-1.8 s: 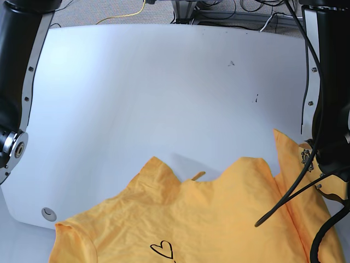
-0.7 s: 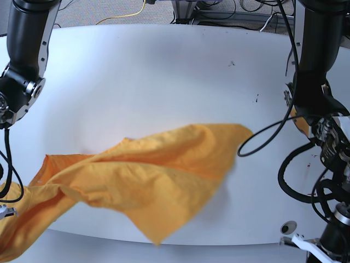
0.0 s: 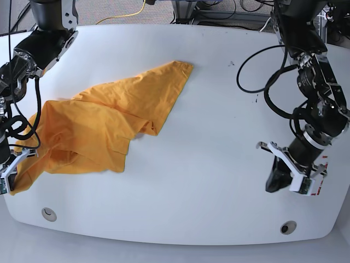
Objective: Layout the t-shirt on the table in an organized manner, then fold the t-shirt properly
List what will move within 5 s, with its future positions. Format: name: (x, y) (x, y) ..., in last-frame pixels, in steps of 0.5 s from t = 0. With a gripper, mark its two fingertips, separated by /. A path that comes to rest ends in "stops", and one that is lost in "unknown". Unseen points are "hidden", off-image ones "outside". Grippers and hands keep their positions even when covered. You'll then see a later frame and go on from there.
orange t-shirt: (104, 122) (105, 122) (105, 121) (106, 121) (107, 121) (107, 121) (107, 119) (108, 115) (115, 122) (136, 136) (157, 141)
robot's left gripper: (265, 190)/(264, 190) (196, 157)/(193, 156) (165, 157)/(151, 150) (159, 160)/(145, 156) (147, 153)/(134, 151) (138, 141)/(125, 138) (136, 137)/(125, 134) (128, 128)/(127, 128) (129, 145)/(129, 145) (190, 161)/(189, 161) (231, 152)/(230, 152)
robot's right gripper: (8, 189)/(7, 189) (14, 186)/(13, 186) (16, 185)/(15, 185) (18, 184)/(18, 184) (23, 179)/(22, 179) (26, 179)/(26, 179) (27, 179)/(26, 179) (27, 180)/(26, 180) (28, 180)/(27, 180) (28, 180)/(28, 180) (36, 177)/(36, 177)

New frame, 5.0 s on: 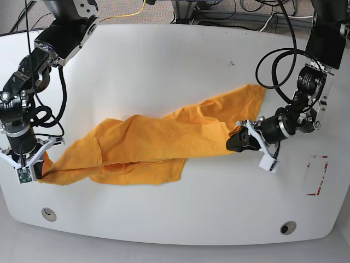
orange t-shirt: (157, 141) (159, 139) (160, 137) (162, 136) (162, 136) (162, 136) (162, 136) (162, 136) (163, 136) (170, 140) (183, 161)
robot's left gripper: (231, 152)/(230, 152) (226, 113)/(225, 112) (236, 122)/(224, 118) (242, 149)/(230, 150) (237, 141)/(225, 144) (248, 134)/(236, 136) (230, 135)/(219, 137) (220, 133)/(212, 135) (217, 137)/(217, 138) (227, 175)/(227, 175) (260, 220)/(260, 220)
robot's right gripper: (36, 177)/(36, 177) (47, 176)/(47, 176) (51, 177)/(50, 177) (50, 176)/(49, 177) (52, 176)/(52, 177) (53, 177)/(52, 177) (54, 177)/(53, 177) (53, 176)/(53, 177) (53, 177)/(53, 177) (48, 185)/(47, 186) (29, 210)/(28, 210)

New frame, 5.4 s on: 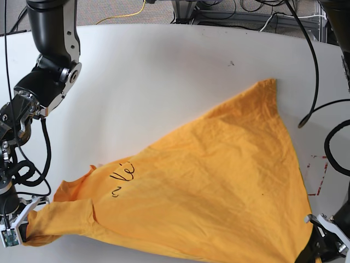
orange t-shirt: (194, 195) (200, 225) (170, 247) (173, 250) (174, 251) (173, 248) (168, 245) (170, 242) (170, 245) (179, 245) (183, 244)
robot's right gripper: (20, 240)/(19, 240) outside outside outside outside outside outside outside outside outside outside

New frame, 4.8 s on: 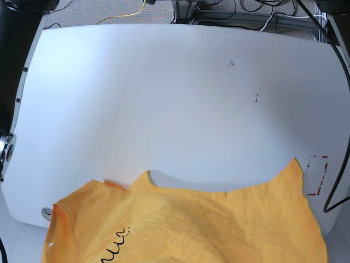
orange t-shirt: (186, 244) (178, 244) (183, 225) (174, 194) (163, 163) (165, 141) (168, 126) (170, 116) (171, 106) (173, 99) (172, 99)
robot's left gripper: outside outside outside (287, 238)/(287, 238) (273, 163)/(273, 163) (271, 114)/(270, 114) (271, 78)/(271, 78) (273, 51)/(273, 51) (273, 37)/(273, 37) (273, 27)/(273, 27) (281, 28)/(274, 25)
robot's right gripper: outside outside outside (15, 220)/(14, 221) (28, 169)/(27, 169) (41, 124)/(40, 124) (54, 84)/(53, 84) (52, 62)/(51, 63) (61, 43)/(61, 44) (68, 29)/(67, 29) (66, 30)/(50, 36)

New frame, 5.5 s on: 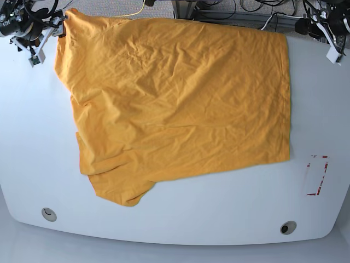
orange t-shirt: (171, 100) (171, 100) (171, 100) (171, 100) (171, 100) (170, 100) (167, 100) (163, 100) (161, 100) (162, 102) (164, 105)
robot's left gripper: (312, 47)/(300, 43) (305, 119)/(292, 114) (287, 139)/(274, 136) (281, 142)/(268, 139) (281, 142)/(268, 138) (281, 140)/(268, 137) (272, 135)/(259, 132) (258, 131)/(246, 126) (251, 119)/(242, 116) (248, 119)/(243, 117) (244, 144)/(240, 142)
robot's right gripper: (59, 42)/(39, 49) (58, 100)/(37, 103) (70, 129)/(52, 129) (78, 125)/(63, 122) (95, 127)/(80, 126) (86, 123)/(84, 123) (67, 119)/(65, 119) (70, 129)/(48, 131) (93, 124)/(77, 129) (98, 109)/(96, 109) (102, 126)/(100, 126)

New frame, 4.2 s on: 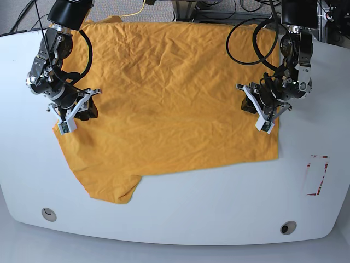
orange t-shirt: (161, 100) (163, 103) (164, 108) (162, 113) (160, 116) stops
robot's left gripper: (248, 115)/(243, 113) (248, 125)/(243, 124) (245, 150)/(240, 148) (243, 159)/(234, 155) (246, 171)/(237, 164) (256, 140)/(246, 133) (259, 115)/(246, 106) (277, 100)/(261, 93) (294, 93)/(278, 87) (299, 80)/(283, 75) (296, 75)/(281, 68)
robot's right gripper: (95, 118)/(89, 119) (99, 113)/(96, 113) (100, 133)/(98, 133) (100, 148)/(96, 148) (89, 151)/(76, 153) (65, 110)/(47, 110) (59, 72)/(41, 71) (60, 53)/(44, 51) (64, 50)/(48, 48) (73, 50)/(59, 48) (70, 48)/(67, 48)

